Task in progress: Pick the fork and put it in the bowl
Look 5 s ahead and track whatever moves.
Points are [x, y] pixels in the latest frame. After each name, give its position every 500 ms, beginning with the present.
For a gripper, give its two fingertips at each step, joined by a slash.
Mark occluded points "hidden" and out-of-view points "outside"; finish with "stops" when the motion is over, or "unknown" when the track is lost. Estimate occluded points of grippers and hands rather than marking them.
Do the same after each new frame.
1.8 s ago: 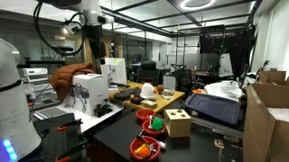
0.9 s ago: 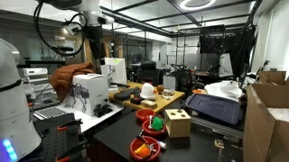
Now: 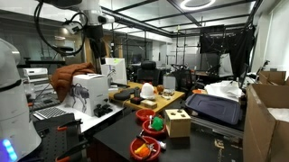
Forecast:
gripper: [104, 64]/[98, 59] [111, 69]/[103, 63] [122, 79]/[113, 72] [127, 90]/[117, 83] [127, 104]/[116, 96] [138, 110]/[126, 105] [142, 119]/[130, 116] [137, 126]/[125, 122] [134, 127]/[122, 125] [130, 128]/[118, 126] [129, 131]/[116, 130]

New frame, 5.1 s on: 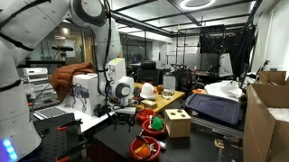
gripper: [129, 131]/[116, 130] [133, 130]/[120, 129] [138, 135]/[125, 134] [142, 138]/[130, 137] [145, 137]/[134, 137] [145, 137]/[141, 137] [141, 140]/[138, 139] [141, 144]/[131, 141] [141, 144]/[129, 140] [139, 139]/[127, 134] [137, 137]/[126, 131]

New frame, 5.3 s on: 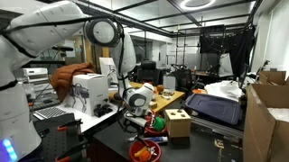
silver fork: [136, 137] [136, 137] [136, 137] [136, 137] [133, 134] [129, 132] [125, 129] [116, 118] [115, 111] [123, 107] [134, 112]
gripper: [137, 138]/[126, 132] [137, 138]/[126, 132] [139, 139]/[128, 135] [140, 138]/[129, 134] [139, 138]/[134, 136] [136, 137]/[134, 136] [125, 133]/[123, 132] [113, 121]/[112, 120] [111, 112]/[109, 111] [118, 110]/[116, 109] [134, 115]/[132, 114]

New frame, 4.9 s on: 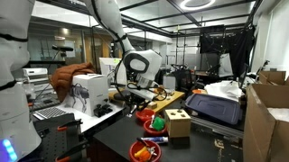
silver fork: [134, 111] [135, 120] [135, 131] [137, 136] [138, 140] [140, 145] stops
gripper: [132, 114]/[130, 113] [137, 122]/[135, 121] [137, 133]/[135, 132] [137, 140]/[136, 139] [140, 143]/[138, 142] [141, 146]/[140, 145] [145, 146]/[138, 141] [147, 140]/[135, 133] [136, 124]/[124, 119] [131, 110]/[119, 107] [135, 100]/[123, 99]

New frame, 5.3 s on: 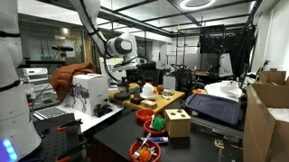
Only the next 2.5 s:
gripper: [141, 93]/[128, 93] [147, 79]/[136, 80] [151, 68]/[140, 70] [147, 64]/[137, 65] [141, 60]/[133, 60] [138, 54]/[129, 53]

